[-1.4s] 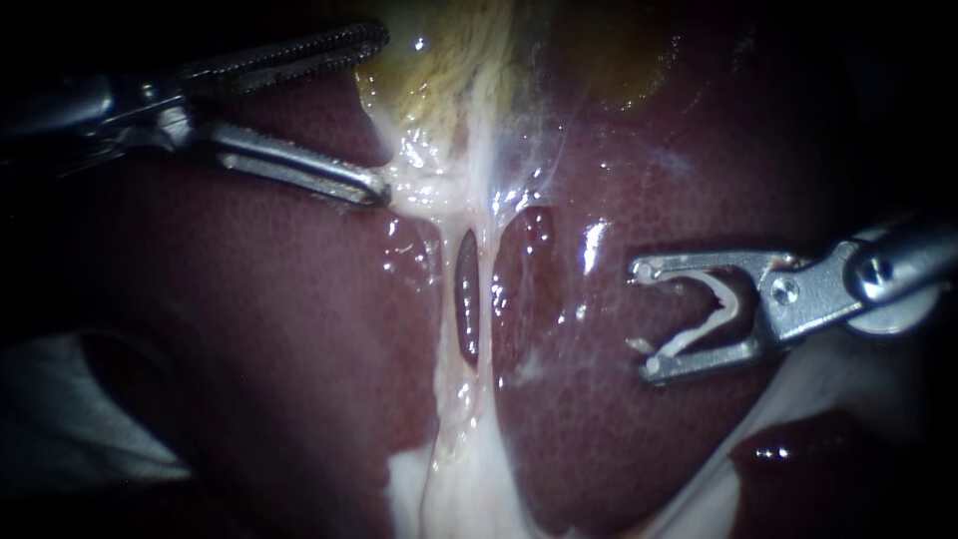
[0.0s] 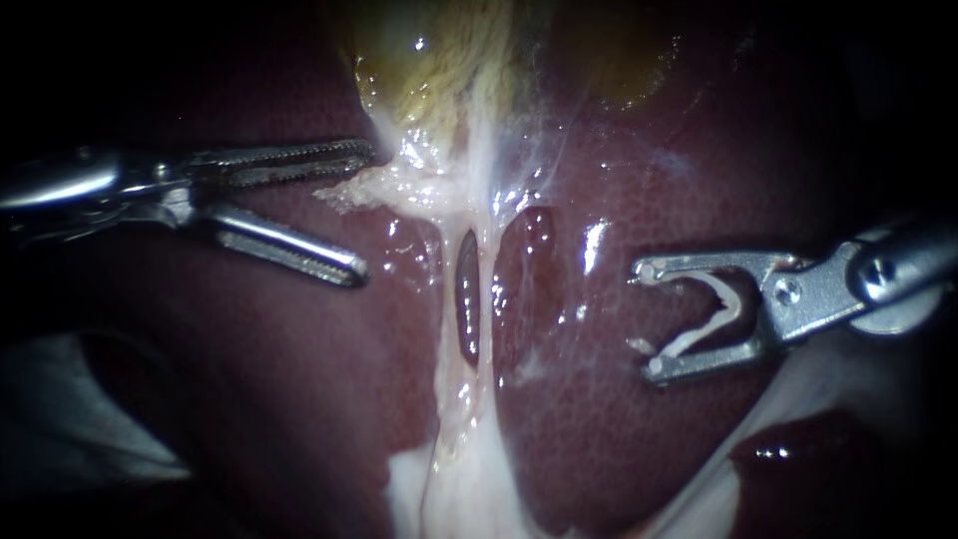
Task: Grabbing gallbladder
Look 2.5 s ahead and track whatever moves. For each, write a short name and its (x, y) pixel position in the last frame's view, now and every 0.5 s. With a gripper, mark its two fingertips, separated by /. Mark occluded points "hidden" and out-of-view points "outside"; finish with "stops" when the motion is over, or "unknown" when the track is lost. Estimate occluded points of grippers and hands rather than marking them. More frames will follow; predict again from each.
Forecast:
yellow-green gallbladder: (501, 78) (501, 80) (498, 79) (493, 75) (488, 72) (476, 63)
left gripper: (371, 151)/(362, 274) (386, 182)/(390, 250) (383, 179)/(388, 219) (366, 152)/(367, 183) (350, 126)/(346, 147) (319, 99)/(314, 120)

